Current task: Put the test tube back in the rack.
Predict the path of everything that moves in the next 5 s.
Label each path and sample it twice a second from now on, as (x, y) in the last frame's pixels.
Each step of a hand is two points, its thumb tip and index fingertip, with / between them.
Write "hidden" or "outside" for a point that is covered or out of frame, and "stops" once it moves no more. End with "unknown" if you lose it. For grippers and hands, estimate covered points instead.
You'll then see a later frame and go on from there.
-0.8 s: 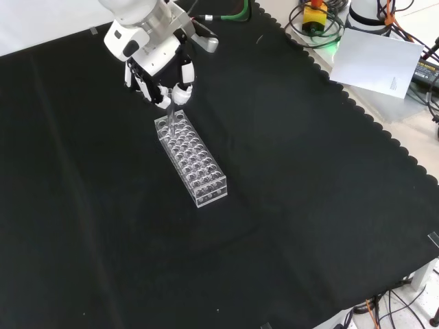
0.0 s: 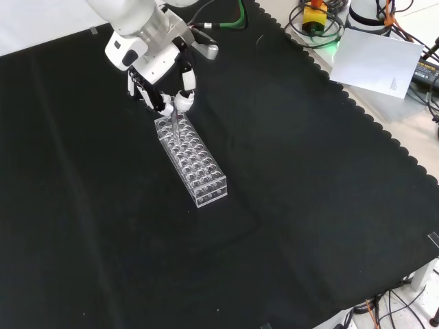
white five-fingered robot hand: (179, 106)/(169, 110) (176, 105)/(165, 109) (175, 104)/(164, 109) (177, 106)/(166, 111) (178, 110)/(167, 115) (175, 110)/(164, 115) (172, 108)/(161, 113) (173, 108)/(162, 113) (174, 109)/(164, 114) (175, 111)/(164, 117) (176, 114)/(165, 119)

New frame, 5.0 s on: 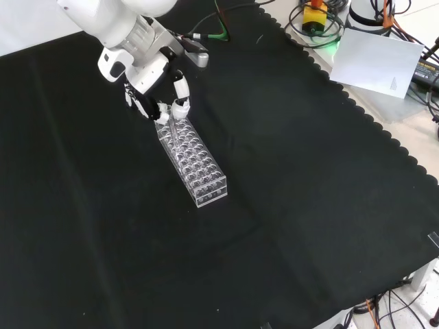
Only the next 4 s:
clear test tube: (173, 128) (174, 131) (174, 133) (174, 134) (174, 136) (176, 141) stops
white five-fingered robot hand: (176, 114)/(165, 119) (178, 117)/(168, 122) (178, 119)/(167, 124) (177, 120)/(167, 125) (177, 123)/(166, 129) (179, 128)/(169, 134) (181, 128)/(164, 137) (183, 128)/(159, 139) (185, 127)/(154, 141)

